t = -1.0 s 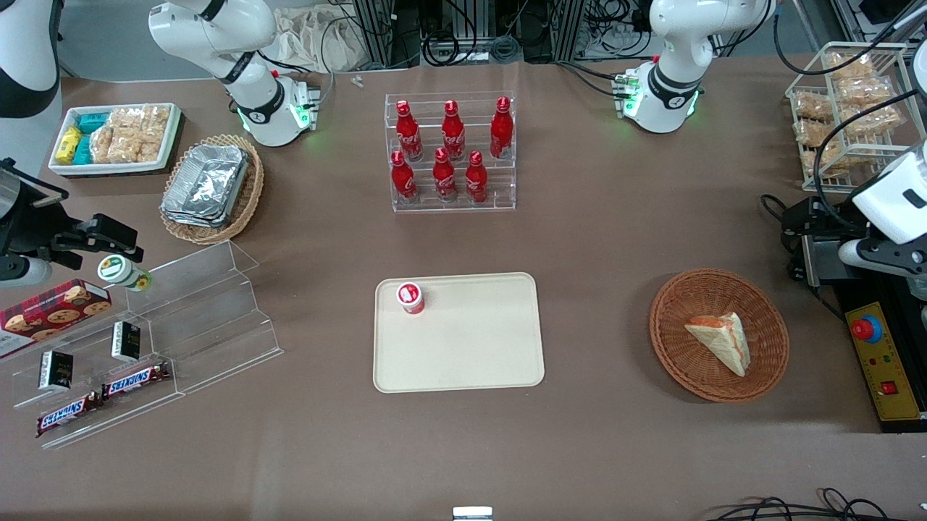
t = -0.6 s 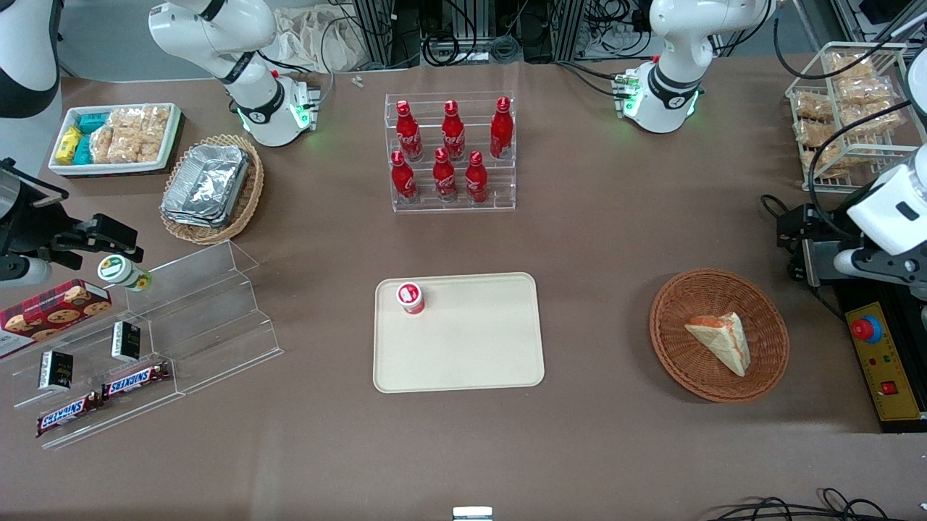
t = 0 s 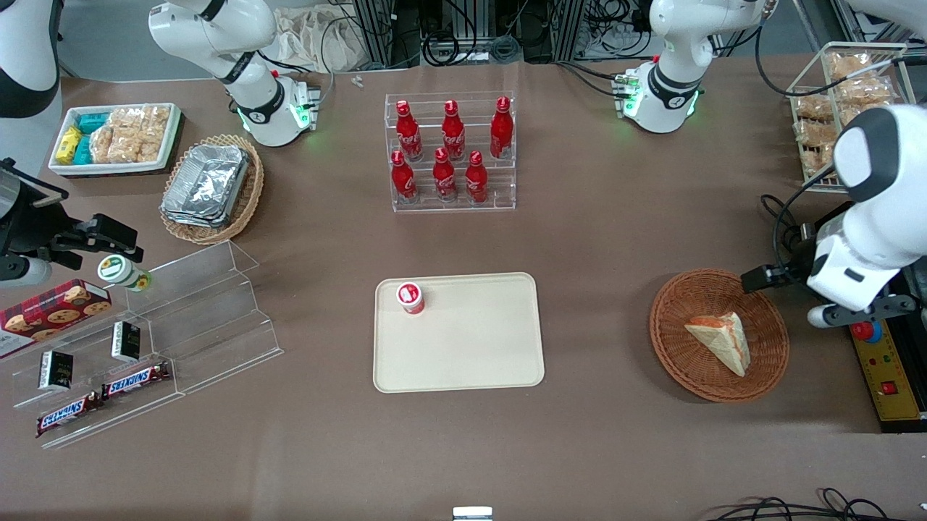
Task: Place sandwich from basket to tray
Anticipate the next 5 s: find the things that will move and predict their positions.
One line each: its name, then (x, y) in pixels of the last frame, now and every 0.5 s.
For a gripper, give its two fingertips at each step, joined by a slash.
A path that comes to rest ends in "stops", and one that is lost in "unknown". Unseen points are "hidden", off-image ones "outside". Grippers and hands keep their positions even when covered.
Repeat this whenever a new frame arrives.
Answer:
triangular sandwich: (723, 340) (723, 340) (723, 340) (723, 340) (724, 342) (738, 327) (763, 287) (679, 303) (595, 320) (514, 336) (513, 335)
right gripper: (743, 285)/(749, 272) (721, 333)/(729, 317) (718, 341)/(730, 323) (714, 344)/(729, 324) (712, 343)/(728, 324) (729, 326)/(743, 309) (756, 287)/(770, 270) (671, 306)/(687, 295) (587, 326)/(604, 320) (506, 344)/(525, 344) (511, 346)/(533, 346)

